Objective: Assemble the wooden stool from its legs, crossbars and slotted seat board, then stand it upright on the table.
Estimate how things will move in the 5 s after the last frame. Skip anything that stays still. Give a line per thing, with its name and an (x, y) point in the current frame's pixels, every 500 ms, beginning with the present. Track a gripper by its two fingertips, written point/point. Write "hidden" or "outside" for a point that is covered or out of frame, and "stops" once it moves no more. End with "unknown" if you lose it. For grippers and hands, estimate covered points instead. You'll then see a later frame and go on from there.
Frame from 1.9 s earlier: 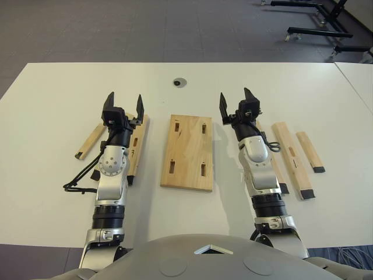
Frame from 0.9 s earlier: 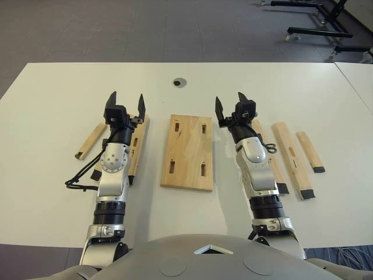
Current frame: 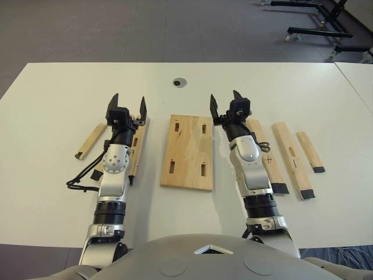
short wooden crossbar: (310, 152) (310, 152) (310, 152) (308, 153) (307, 153) (308, 153) (306, 153) (294, 154) (288, 127) (240, 36) (185, 77)
wooden leg marked 1: (293, 160) (293, 160) (293, 160) (293, 160) (293, 160) (293, 160) (289, 160) (282, 162) stops
left gripper: (118, 93)/(143, 96) (105, 94)/(133, 96) (93, 109)/(122, 107) (90, 115)/(120, 111) (89, 120)/(118, 114) (92, 120)/(121, 115) (92, 120)/(121, 115) (90, 118)/(120, 114) (86, 109)/(115, 105) (96, 93)/(121, 89) (142, 89)/(156, 87)
right gripper: (211, 94)/(234, 90) (242, 90)/(268, 85) (305, 110)/(331, 107) (306, 133)/(330, 130) (307, 152)/(329, 149) (303, 153)/(325, 150) (298, 160)/(317, 157) (293, 166)/(304, 163) (284, 141)/(296, 141) (237, 58)/(250, 55) (188, 95)/(198, 88)

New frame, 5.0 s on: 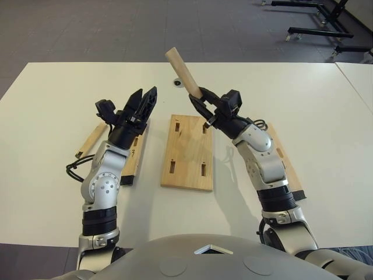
short wooden crossbar: (186, 76) (169, 90) (164, 104) (162, 107) (160, 106) (143, 108) (110, 94) (104, 113) (103, 121) (105, 125) (108, 126)
left gripper: (142, 89)/(156, 86) (153, 94)/(165, 89) (155, 96)/(169, 87) (158, 97)/(165, 92) (156, 96)/(163, 92) (139, 96)/(145, 93) (110, 78)/(116, 79) (104, 99)/(109, 100) (103, 109)/(108, 109) (105, 113)/(110, 113) (109, 115)/(116, 116)
right gripper: (189, 94)/(199, 87) (176, 109)/(185, 100) (171, 120)/(179, 111) (170, 122)/(177, 114) (172, 118)/(180, 109) (191, 98)/(207, 89) (197, 100)/(216, 93) (196, 101)/(214, 94) (195, 98)/(214, 91) (195, 94)/(214, 87) (196, 92)/(214, 86)

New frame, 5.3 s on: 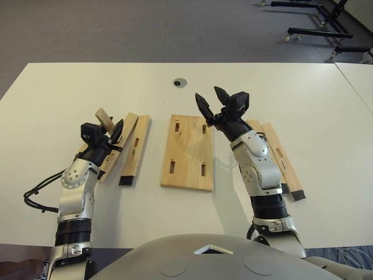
short wooden crossbar: (108, 125) (110, 125) (112, 126) (112, 126) (112, 126) (112, 126) (112, 126) (112, 126) (113, 126) (113, 126) (118, 111)
wooden leg marked 2: (116, 146) (116, 146) (116, 146) (116, 146) (116, 146) (116, 146) (116, 146) (116, 146) (116, 146) (117, 146) (130, 134)
left gripper: (111, 117)/(123, 119) (103, 94)/(118, 97) (94, 71)/(112, 75) (96, 54)/(116, 60) (92, 64)/(111, 68) (84, 76)/(103, 80) (96, 129)/(112, 132) (104, 144)/(119, 148) (107, 147)/(121, 152) (107, 150)/(121, 154) (118, 141)/(130, 146)
right gripper: (195, 93)/(214, 86) (195, 95)/(213, 88) (194, 97)/(212, 90) (193, 96)/(211, 91) (193, 92)/(211, 87) (196, 93)/(213, 88) (200, 101)/(218, 97) (200, 105)/(218, 101) (200, 106)/(218, 102) (201, 105)/(219, 101) (202, 98)/(216, 98)

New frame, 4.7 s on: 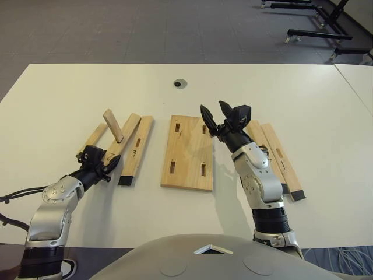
short wooden crossbar: (114, 126) (120, 102) (127, 77) (136, 73) (144, 81) (150, 85) (199, 46) (191, 85) (190, 94) (192, 94) (194, 96)
wooden leg marked 2: (117, 146) (139, 125) (160, 104) (175, 100) (181, 108) (186, 113) (229, 79) (220, 92) (221, 98) (223, 100) (225, 101)
left gripper: (107, 150)/(121, 155) (125, 135)/(137, 140) (144, 119)/(153, 124) (155, 117)/(163, 125) (161, 124)/(169, 133) (164, 127)/(173, 136) (153, 132)/(161, 142) (164, 146)/(174, 166) (163, 149)/(173, 170) (162, 147)/(171, 167) (160, 145)/(169, 165)
right gripper: (201, 104)/(219, 101) (202, 94)/(214, 97) (204, 84)/(209, 93) (203, 76)/(203, 90) (202, 69)/(198, 80) (203, 64)/(199, 64) (260, 32)/(255, 34) (209, 78)/(217, 63) (211, 88)/(217, 71) (216, 91)/(221, 74) (218, 92)/(223, 76)

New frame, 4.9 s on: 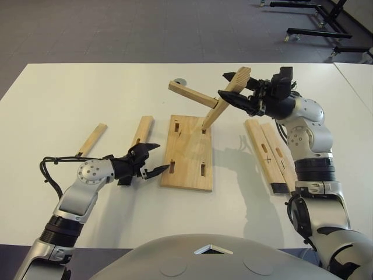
wooden leg marked 1: (282, 162) (282, 162) (282, 162) (282, 162) (282, 162) (282, 162) (282, 162) (275, 157) (268, 153) (262, 149) (263, 150)
wooden leg marked 4: (266, 156) (266, 156) (266, 156) (266, 156) (266, 156) (266, 156) (266, 156) (259, 157) (251, 157) (244, 158) (244, 158)
left gripper: (160, 145)/(170, 165) (158, 143)/(168, 163) (160, 141)/(169, 160) (161, 139)/(171, 159) (136, 119)/(154, 130) (103, 133)/(128, 136) (104, 131)/(129, 134) (105, 130)/(130, 133) (107, 129)/(132, 133) stops
right gripper: (218, 91)/(223, 75) (220, 97)/(223, 81) (220, 87)/(221, 75) (217, 101)/(224, 81) (245, 110)/(259, 90) (261, 117)/(291, 108) (274, 141)/(304, 132) (266, 133)/(296, 122) (258, 126)/(288, 113) (250, 118)/(279, 103) (253, 132)/(277, 120)

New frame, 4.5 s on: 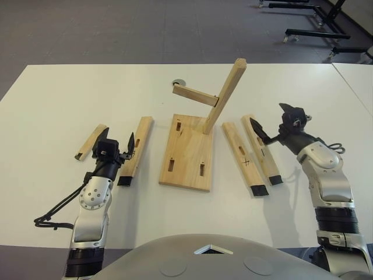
wooden leg marked 1: (262, 149) (263, 150) (265, 150) (266, 144) (281, 82) (266, 29) (200, 57) (172, 84) (149, 105) (144, 104) (125, 95)
left gripper: (108, 127)/(133, 132) (109, 129)/(133, 133) (110, 131)/(134, 134) (109, 132)/(133, 134) (98, 113)/(123, 114) (110, 89)/(129, 98) (146, 91)/(154, 111) (156, 88)/(161, 109) (164, 87)/(166, 105) (157, 86)/(159, 100) (138, 78)/(139, 90)
right gripper: (250, 118)/(279, 103) (253, 132)/(277, 120) (255, 145)/(275, 137) (258, 150)/(274, 145) (273, 85)/(289, 86) (260, 39)/(275, 37) (203, 88)/(215, 70) (186, 117)/(195, 97) (172, 141)/(177, 119) (170, 143)/(175, 121) (171, 153)/(173, 131)

